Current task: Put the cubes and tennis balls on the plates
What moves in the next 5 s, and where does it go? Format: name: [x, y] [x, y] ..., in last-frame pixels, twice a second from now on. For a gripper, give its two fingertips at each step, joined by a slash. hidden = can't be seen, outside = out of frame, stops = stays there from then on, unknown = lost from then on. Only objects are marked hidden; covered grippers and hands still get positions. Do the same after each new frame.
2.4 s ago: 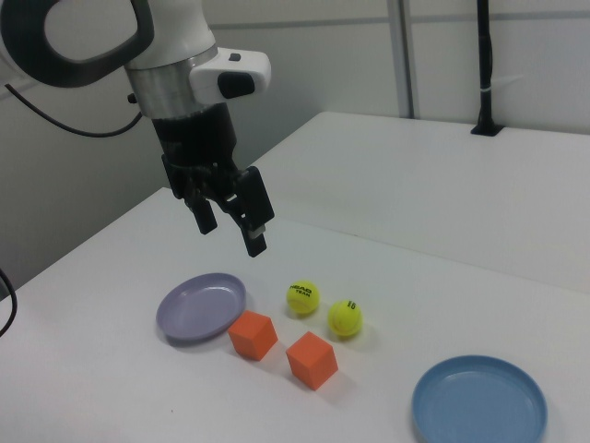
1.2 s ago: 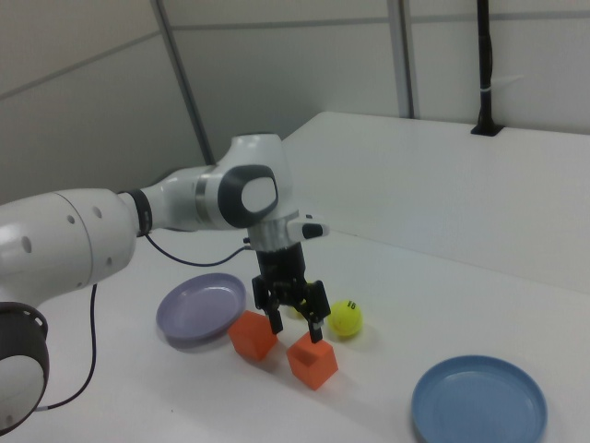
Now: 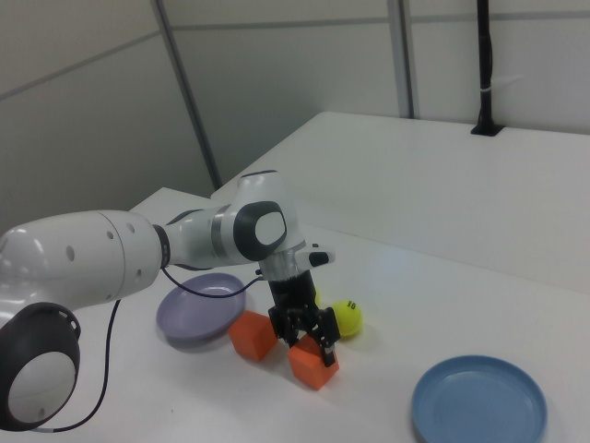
orange cube: [313, 362] [375, 367] [437, 372] [463, 374] stops
orange cube: [253, 335] [253, 335] [253, 335] [253, 335] [253, 335] [253, 335] [253, 335] [253, 335] [255, 336] [257, 337] [321, 320]
gripper: [330, 365]/[300, 360] [357, 347]/[335, 342] [476, 370]/[447, 358] [479, 351]/[439, 335] [357, 299]/[323, 290] [354, 310]/[320, 305] [353, 310]/[319, 307] [266, 316]/[234, 316] [251, 320]/[219, 321] [271, 334]/[243, 336] [300, 312]/[280, 311]

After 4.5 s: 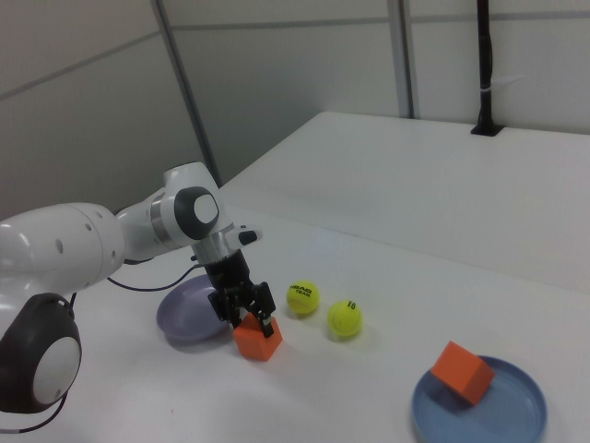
orange cube: [463, 373] [463, 373] [464, 373] [466, 373] [472, 371] [478, 370] stops
orange cube: [257, 337] [326, 319] [392, 348] [456, 413] [454, 411] stops
yellow tennis ball: [345, 318] [345, 318] [345, 318] [345, 318] [345, 318] [345, 318] [347, 318] [320, 291] [262, 267] [211, 299] [190, 314]
gripper: [270, 335]/[244, 337] [307, 309]/[287, 307] [418, 356]/[395, 348] [470, 379]/[435, 367] [410, 308]/[372, 295] [337, 297]/[302, 292] [367, 316]/[332, 315] [361, 303]/[336, 302] [247, 270]/[224, 270] [212, 291]/[185, 289] [277, 263]/[249, 259]

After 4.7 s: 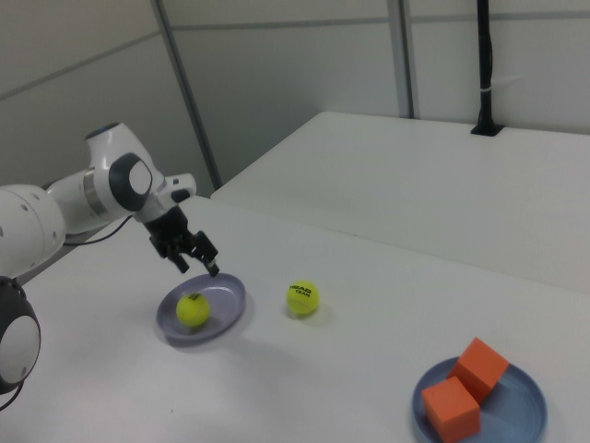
yellow tennis ball: [193, 310] [189, 316] [185, 321] stops
yellow tennis ball: [302, 297] [311, 300] [315, 299] [305, 281] [284, 283] [257, 294] [230, 306] [220, 310] stops
gripper: [216, 273]/[188, 271] [312, 276]/[284, 272] [323, 305]/[297, 302] [321, 303]/[300, 301] [254, 278]/[234, 278] [234, 279]/[208, 277] [262, 218]/[230, 215] [306, 234]/[267, 226] [304, 228]/[264, 219] [331, 249]/[291, 236] [343, 261]/[303, 244]

